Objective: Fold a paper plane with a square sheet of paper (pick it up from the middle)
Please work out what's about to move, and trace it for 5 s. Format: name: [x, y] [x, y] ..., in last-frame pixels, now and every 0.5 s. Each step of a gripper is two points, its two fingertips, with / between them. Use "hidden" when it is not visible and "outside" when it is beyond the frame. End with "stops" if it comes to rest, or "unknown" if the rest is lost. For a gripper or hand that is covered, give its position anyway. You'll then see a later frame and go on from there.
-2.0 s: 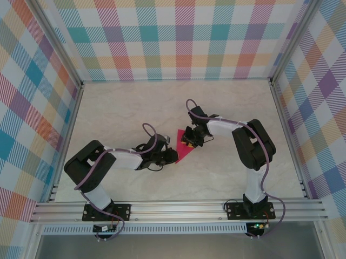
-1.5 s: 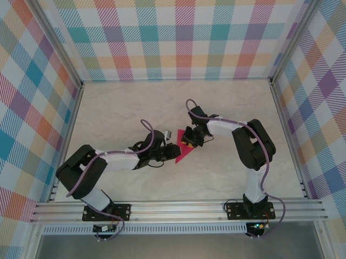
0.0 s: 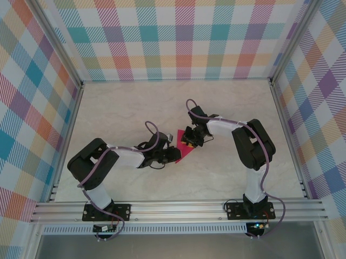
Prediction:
robot's left gripper: [178, 156]/[181, 155] [177, 149]/[180, 148] [179, 153]/[182, 152] [179, 155]/[182, 154] [178, 156]/[179, 156] [178, 157]/[178, 157] [178, 156]/[178, 156] [178, 156]/[178, 156] [178, 156]/[178, 156] [178, 157]/[180, 157] [175, 160]/[177, 159]
robot's right gripper: [184, 143]/[188, 145] [184, 143]/[188, 145] [184, 143]/[188, 146] [185, 144]/[189, 146] [185, 144]/[189, 146] [184, 143]/[188, 145] [184, 135]/[189, 138] [180, 142]/[183, 143] stops

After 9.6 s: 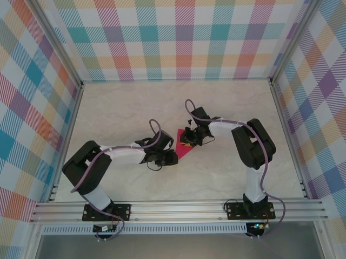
robot's left gripper: [174, 162]/[177, 162] [178, 157]/[179, 156] [177, 159]/[177, 159] [175, 161]/[175, 161] [170, 165]/[171, 165] [177, 155]/[178, 155] stops

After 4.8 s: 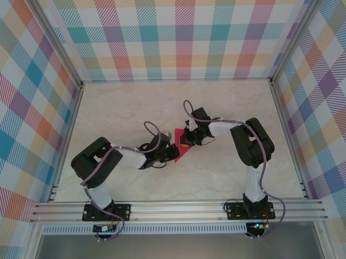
red folded paper: [183, 142] [183, 142] [183, 142] [181, 143] [181, 143] [181, 143] [179, 140] [172, 128] [170, 125] stops
robot's left gripper: [178, 153]/[178, 153] [178, 153]/[178, 153] [178, 153]/[178, 153] [171, 152]/[177, 150] [159, 148]/[171, 144] [156, 151]/[170, 145] [157, 148]/[168, 140] [162, 138]/[169, 132] [158, 137]/[165, 130] [163, 138]/[168, 132] [167, 133]/[169, 130]
robot's right gripper: [181, 144]/[181, 144] [185, 136]/[185, 136] [191, 124]/[192, 124] [194, 124]/[202, 127] [182, 139]/[189, 141] [178, 140]/[182, 142] [176, 138]/[176, 138] [171, 124]/[171, 124] [170, 121]/[171, 121] stops

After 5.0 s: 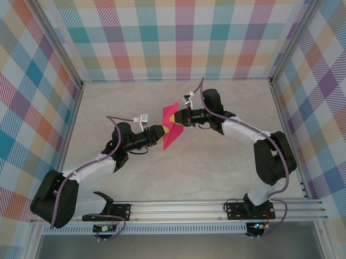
red folded paper: [172, 125] [172, 125] [168, 124] [150, 125] [145, 133] [158, 139] [158, 139] [157, 139] [157, 139] [161, 140] [162, 143]
robot's left gripper: [167, 133]/[169, 130] [167, 132]/[168, 130] [166, 130]/[166, 130] [151, 130]/[151, 130] [144, 137]/[144, 138] [159, 144]/[164, 146] [153, 138]/[167, 137] [125, 149]/[137, 140] [125, 150]/[137, 141] [129, 150]/[140, 141] [142, 148]/[150, 141]
robot's right gripper: [170, 120]/[170, 120] [170, 120]/[170, 120] [172, 118]/[175, 120] [192, 120]/[204, 124] [207, 127]/[222, 134] [213, 128]/[227, 136] [191, 131]/[203, 133] [154, 143]/[162, 142] [154, 147]/[160, 146] [160, 149]/[166, 148] [164, 153]/[169, 152]

